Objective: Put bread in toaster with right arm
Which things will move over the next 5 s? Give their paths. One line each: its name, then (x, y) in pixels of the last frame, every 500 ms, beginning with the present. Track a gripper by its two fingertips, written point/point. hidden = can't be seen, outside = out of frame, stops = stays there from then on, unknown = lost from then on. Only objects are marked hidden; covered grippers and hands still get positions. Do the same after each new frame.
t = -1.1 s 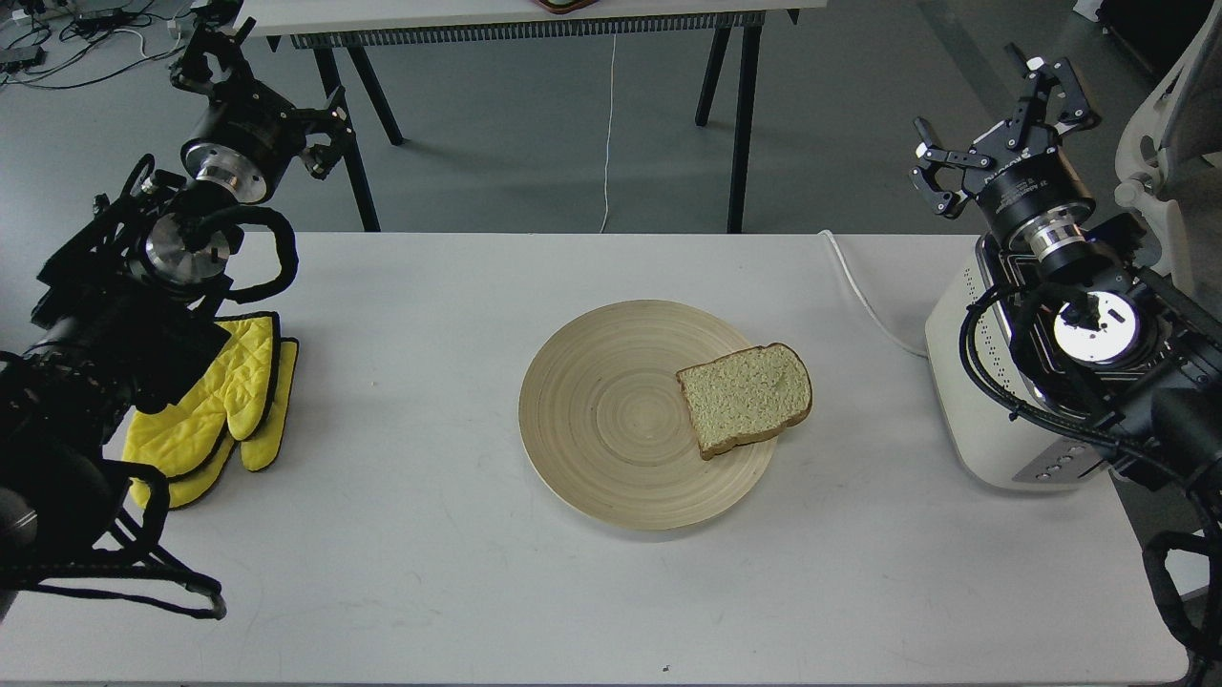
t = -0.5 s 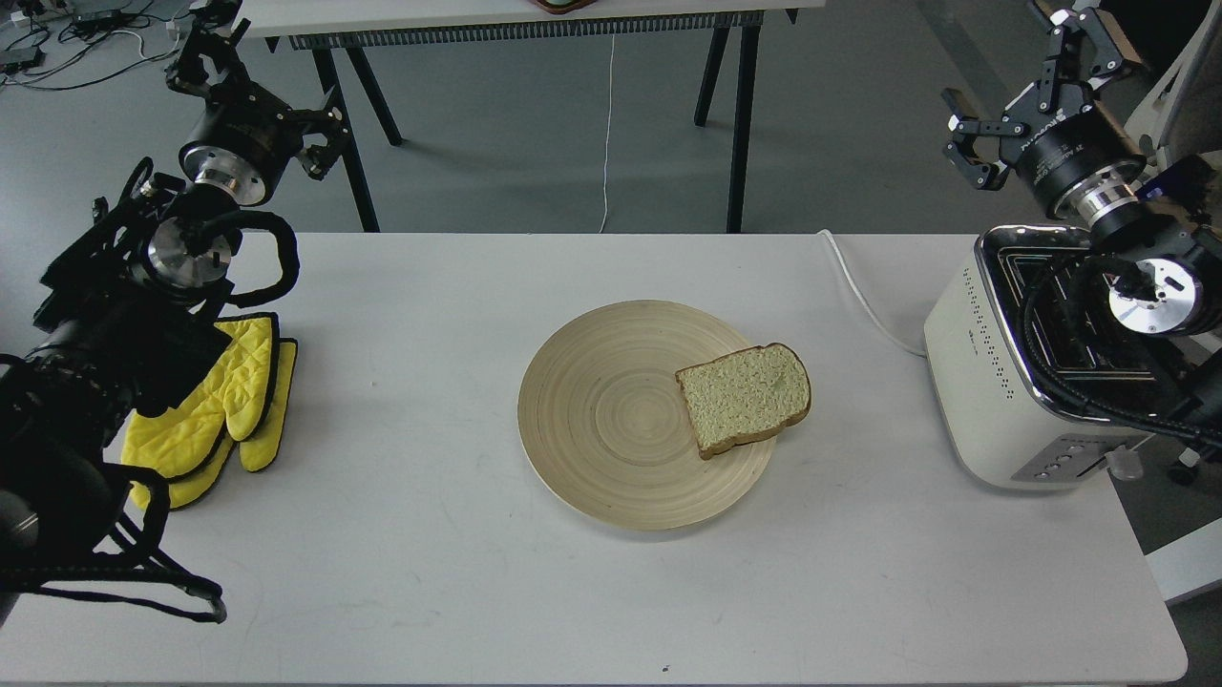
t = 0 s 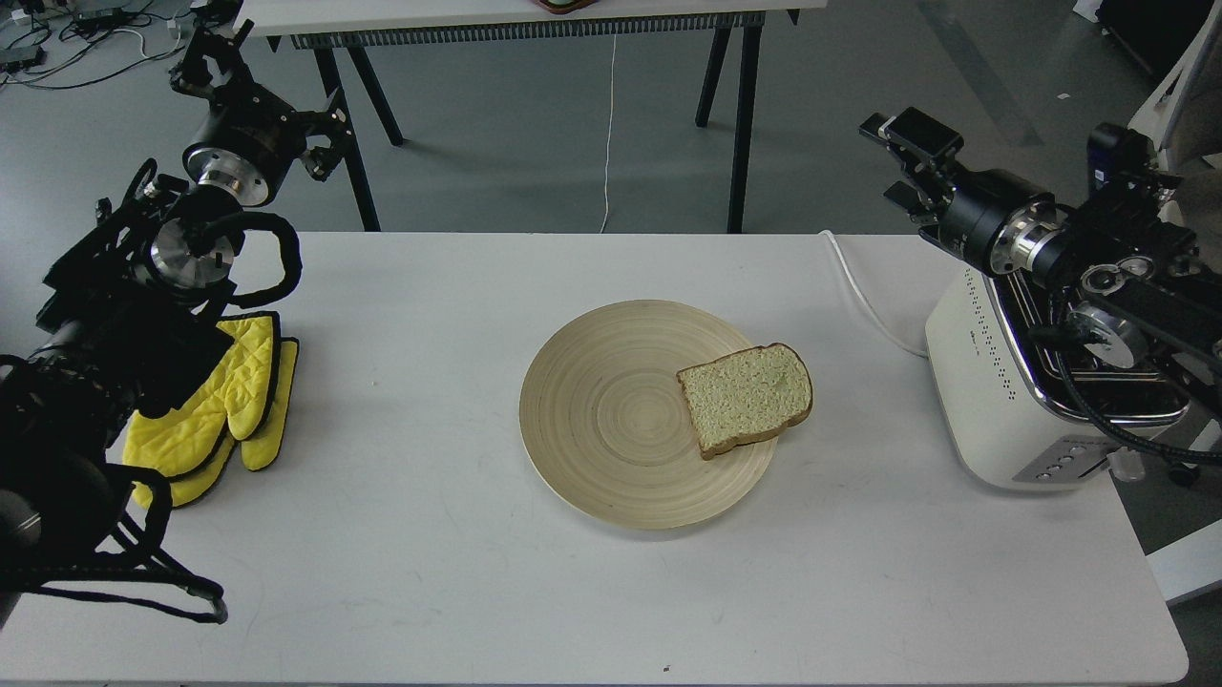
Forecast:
slice of bread: (745, 397) (745, 397) (743, 395) (739, 389) (775, 347) (981, 211) (1121, 246) (1107, 288) (1044, 311) stops
robot's right gripper: (861, 139)/(886, 197) (789, 288)/(829, 315) (789, 355)/(824, 379) (787, 378)/(793, 381) (803, 308)/(806, 311) (1072, 167)/(1078, 168) (1176, 216)/(1183, 216) (1152, 256)/(1161, 257) (1052, 273)/(1128, 281) (1054, 49)/(1080, 115) outside/(995, 49)

